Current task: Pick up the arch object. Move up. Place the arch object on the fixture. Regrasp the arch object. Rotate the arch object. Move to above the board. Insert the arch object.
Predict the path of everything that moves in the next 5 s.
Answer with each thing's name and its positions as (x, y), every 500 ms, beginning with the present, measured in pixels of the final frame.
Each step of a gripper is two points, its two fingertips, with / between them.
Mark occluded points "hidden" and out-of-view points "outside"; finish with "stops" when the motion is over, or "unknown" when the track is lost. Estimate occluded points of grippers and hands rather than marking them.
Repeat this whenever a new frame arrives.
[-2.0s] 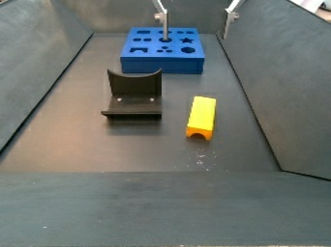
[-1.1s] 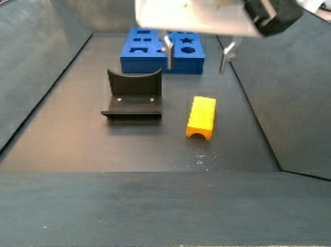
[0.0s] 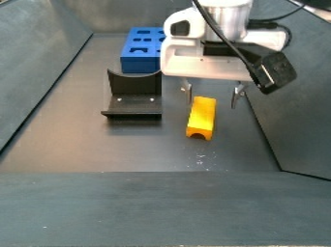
yellow arch block: (201, 118) (201, 118) (203, 118) (206, 117) (208, 115) (209, 103) (211, 91) (214, 72) (219, 49) (219, 38) (201, 43)
gripper: (191, 102)/(229, 106) (192, 110)/(228, 114) (201, 111)/(218, 113) (203, 110)/(219, 112) (201, 108)/(217, 110) (202, 95)/(219, 97) (203, 83)/(221, 85) (205, 66)/(225, 68) (209, 46)/(230, 48) (204, 35)/(225, 37) (187, 39)/(206, 40)

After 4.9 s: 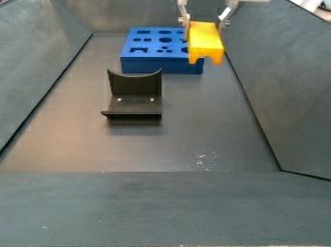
yellow arch block: (205, 42) (186, 45) (171, 44) (158, 33) (152, 33) (143, 34) (136, 34) (139, 50) (139, 74) (135, 86) (134, 88)
gripper: (190, 39)/(209, 40) (175, 41)/(193, 42) (160, 39)/(179, 41) (148, 25)/(168, 27) (142, 22)/(162, 24) (133, 21)/(153, 22) (126, 21)/(146, 22) (128, 35)/(147, 35) (129, 61)/(147, 61) (127, 76)/(144, 75) (113, 70)/(151, 70)

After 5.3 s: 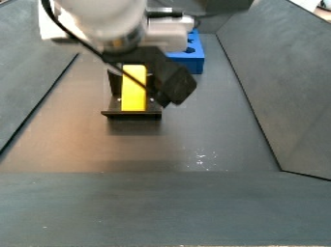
gripper: (111, 57)/(151, 56) (107, 34)/(150, 33) (107, 7)/(151, 5) (108, 9)/(151, 5) (108, 11)/(152, 6) (108, 10)/(153, 6) (108, 8)/(154, 6) (107, 7)/(154, 3) (113, 31)/(157, 27) (116, 56)/(157, 52) (117, 73)/(156, 70)

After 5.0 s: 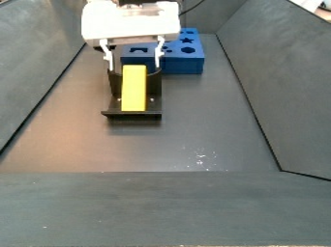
yellow arch block: (134, 88) (136, 87) (144, 79) (162, 60) (186, 38) (216, 15) (236, 7) (230, 12) (228, 15) (230, 15) (232, 16)
gripper: (117, 73)/(156, 70) (118, 84)/(155, 81) (136, 75)/(153, 74) (152, 55)/(171, 54) (175, 30)/(196, 29) (205, 1)/(228, 0) outside outside outside outside outside

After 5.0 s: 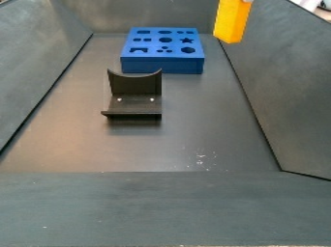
yellow arch block: (232, 16) (233, 16) (232, 16) (231, 16) (231, 15) (231, 15) (232, 17) (231, 27) (228, 44) (224, 61) (220, 75)
gripper: outside outside outside outside outside outside outside (241, 16)/(221, 16) (236, 38)/(217, 37) (231, 55)/(214, 55) (228, 70)/(211, 69)

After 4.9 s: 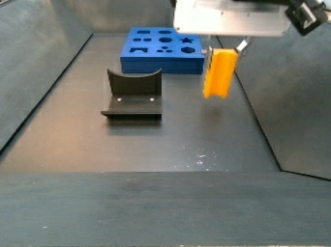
yellow arch block: (221, 73) (218, 85) stops
gripper: (228, 67)/(211, 67) (237, 67)/(199, 66) (243, 50)/(203, 48) (239, 47)/(206, 51) (234, 45)/(211, 53) (228, 43)/(217, 56) (221, 42)/(226, 57) (215, 42)/(233, 57) (209, 42)/(239, 57) (205, 43)/(243, 55) (203, 46)/(244, 53)

